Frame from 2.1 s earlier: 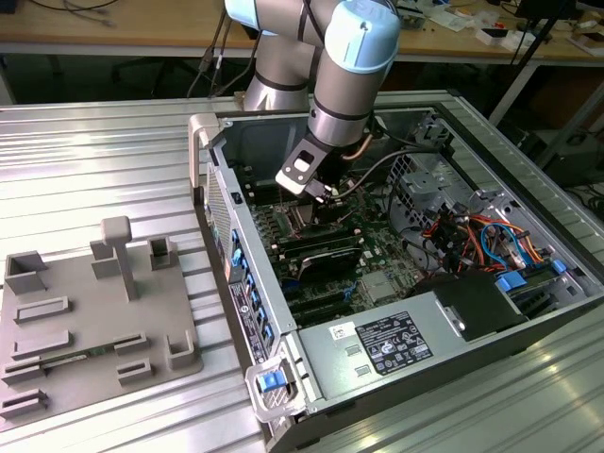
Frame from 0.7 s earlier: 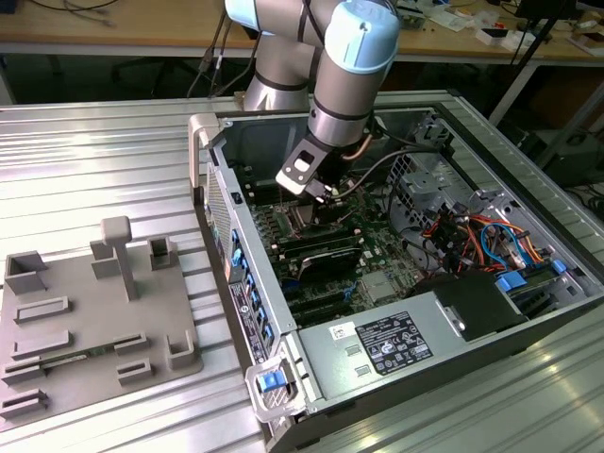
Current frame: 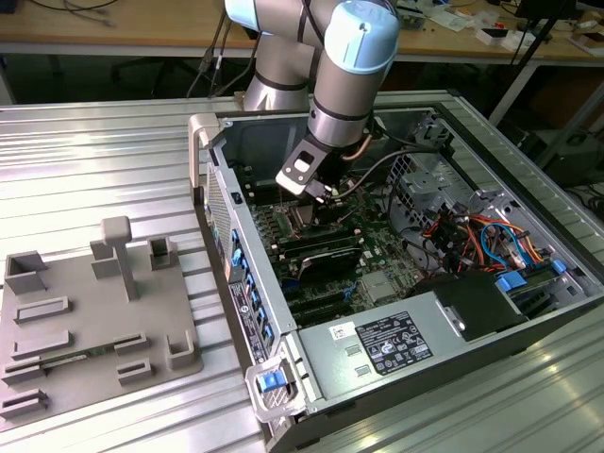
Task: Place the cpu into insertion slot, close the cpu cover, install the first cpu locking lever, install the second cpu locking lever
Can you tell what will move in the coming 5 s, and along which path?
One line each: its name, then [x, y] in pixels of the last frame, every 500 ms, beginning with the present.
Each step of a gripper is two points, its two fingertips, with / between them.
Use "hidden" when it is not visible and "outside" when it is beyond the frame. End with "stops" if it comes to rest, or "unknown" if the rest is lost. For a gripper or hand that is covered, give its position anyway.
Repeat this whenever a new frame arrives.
gripper: [315, 225]/[305, 206] [315, 225]/[305, 206] [317, 227]/[304, 202] [318, 224]/[305, 198] [319, 218]/[307, 194] [317, 210]/[310, 197] [313, 204]/[313, 203] stops

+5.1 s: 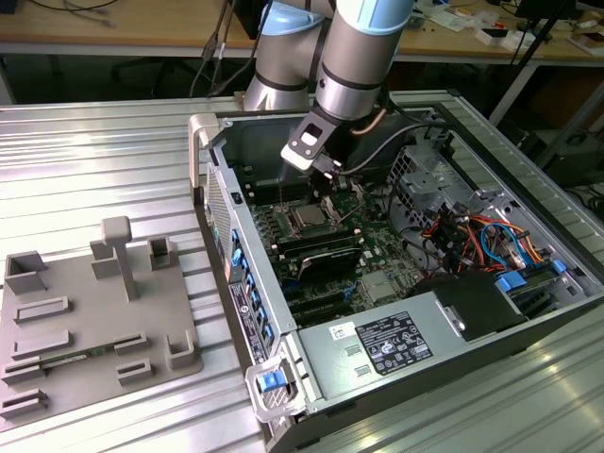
gripper: [314, 201]/[314, 200] [317, 198]/[316, 197] [329, 196]/[328, 196] [330, 195]/[330, 195] [332, 191]/[332, 191] [334, 190]/[334, 189] [342, 188]/[342, 188] [349, 187]/[348, 187] [353, 185]/[353, 185] [358, 183]/[358, 183] [367, 181]/[366, 181]

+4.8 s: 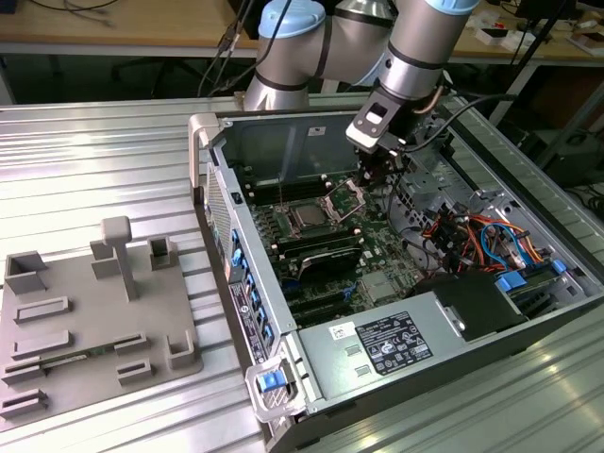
metal CPU socket cover: [344, 201] [344, 201] [344, 201] [344, 201] [344, 201] [342, 199] [337, 198] [329, 197] [318, 208] [311, 215] [311, 216]
gripper: [363, 182]/[362, 182] [374, 180]/[373, 180] [371, 185]/[371, 185] [368, 186]/[368, 186] [368, 186]/[368, 186] [366, 187]/[366, 186] [355, 189]/[355, 188] [343, 191]/[342, 191] [328, 194]/[328, 194] [318, 197]/[318, 196] [308, 201]/[308, 201]

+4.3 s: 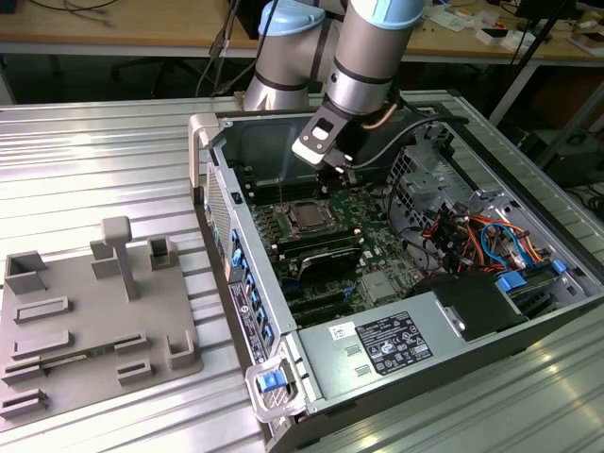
gripper: [322, 195]/[322, 195] [312, 199]/[312, 199] [296, 210]/[296, 209] [296, 208]/[296, 207] [294, 211]/[294, 211] [292, 213]/[292, 213] [291, 214]/[291, 214] [292, 213]/[292, 213] [292, 213]/[292, 213] [298, 212]/[298, 211] [306, 210]/[306, 210]

